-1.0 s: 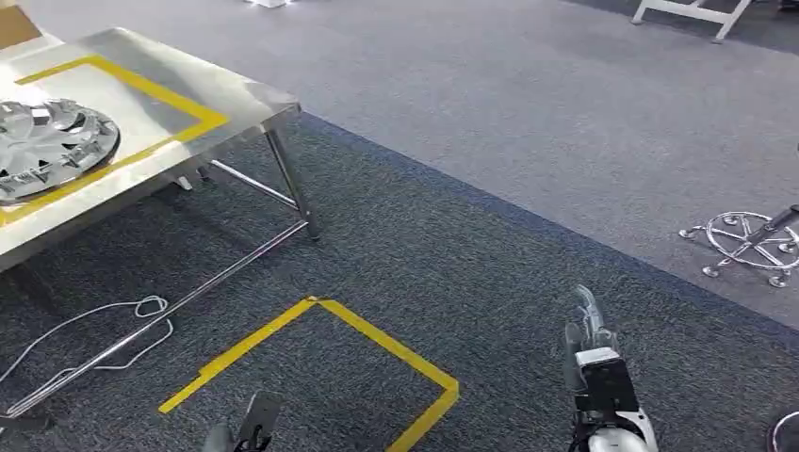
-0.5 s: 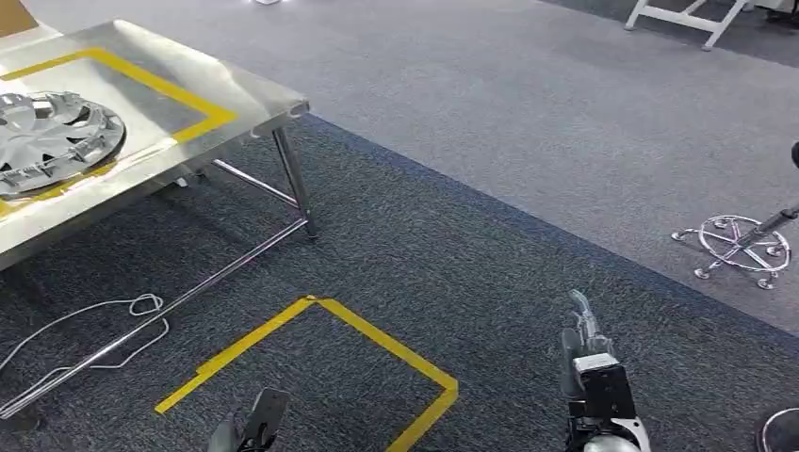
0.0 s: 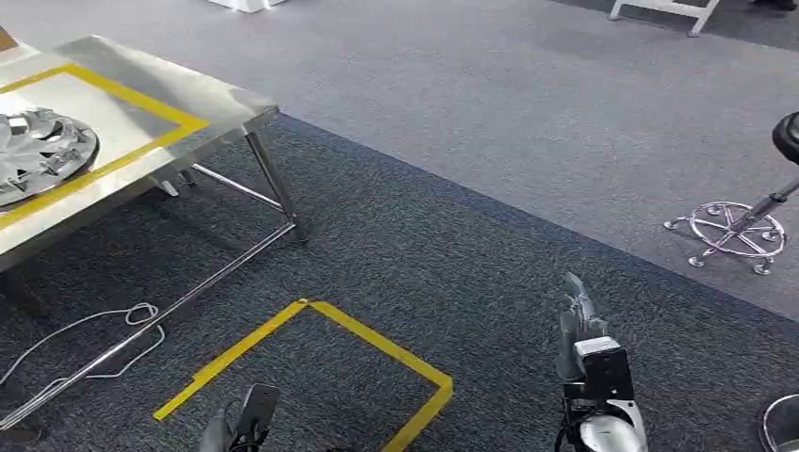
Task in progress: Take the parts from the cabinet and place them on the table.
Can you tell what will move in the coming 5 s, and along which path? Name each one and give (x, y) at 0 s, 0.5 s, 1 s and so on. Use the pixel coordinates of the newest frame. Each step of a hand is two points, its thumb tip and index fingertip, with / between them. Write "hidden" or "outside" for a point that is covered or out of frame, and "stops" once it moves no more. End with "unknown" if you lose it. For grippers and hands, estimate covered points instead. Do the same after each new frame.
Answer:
left robot hand: (243, 408)/(230, 402) (247, 405)/(227, 398) (245, 404)/(223, 398) (242, 403)/(220, 397) (241, 405)/(220, 398) (243, 403)/(221, 398) (240, 403)/(217, 397) (236, 402)/(212, 396) (238, 400)/(218, 390) (235, 403)/(210, 398) (226, 412)/(201, 407)
right robot hand: (566, 313)/(569, 275) (583, 327)/(579, 291) (585, 320)/(580, 285) (587, 313)/(581, 280) (595, 312)/(594, 277) (595, 315)/(594, 281) (595, 309)/(596, 275) (595, 303)/(598, 270) (611, 318)/(627, 282) (614, 327)/(627, 293) (644, 347)/(665, 314)

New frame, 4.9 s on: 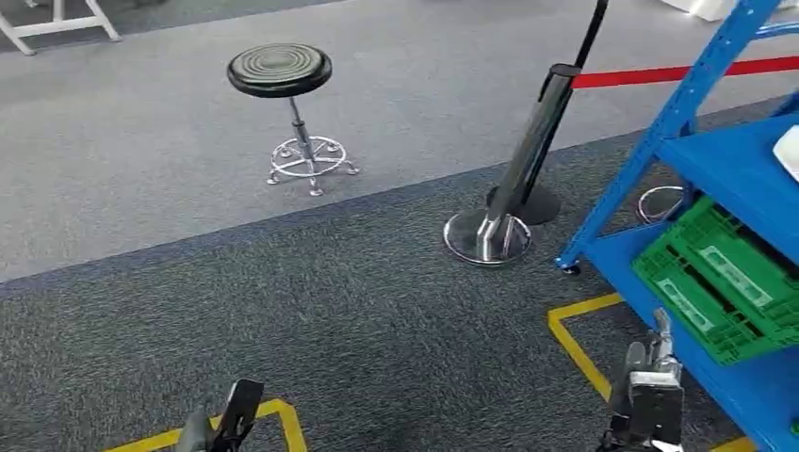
left robot hand: (226, 411)/(202, 406) (225, 415)/(198, 411) (228, 412)/(204, 408) (220, 411)/(195, 406) (212, 410)/(187, 405) (209, 412)/(183, 407) (205, 415)/(178, 410) (205, 416)/(177, 411) (206, 413)/(181, 405) stops
right robot hand: (637, 343)/(658, 311) (673, 361)/(694, 328) (678, 362)/(703, 332) (650, 351)/(677, 323) (622, 341)/(652, 313) (605, 340)/(632, 312) (589, 339)/(613, 311) (563, 336)/(586, 308) (553, 339)/(574, 310) (543, 337)/(564, 310) (542, 341)/(562, 315)

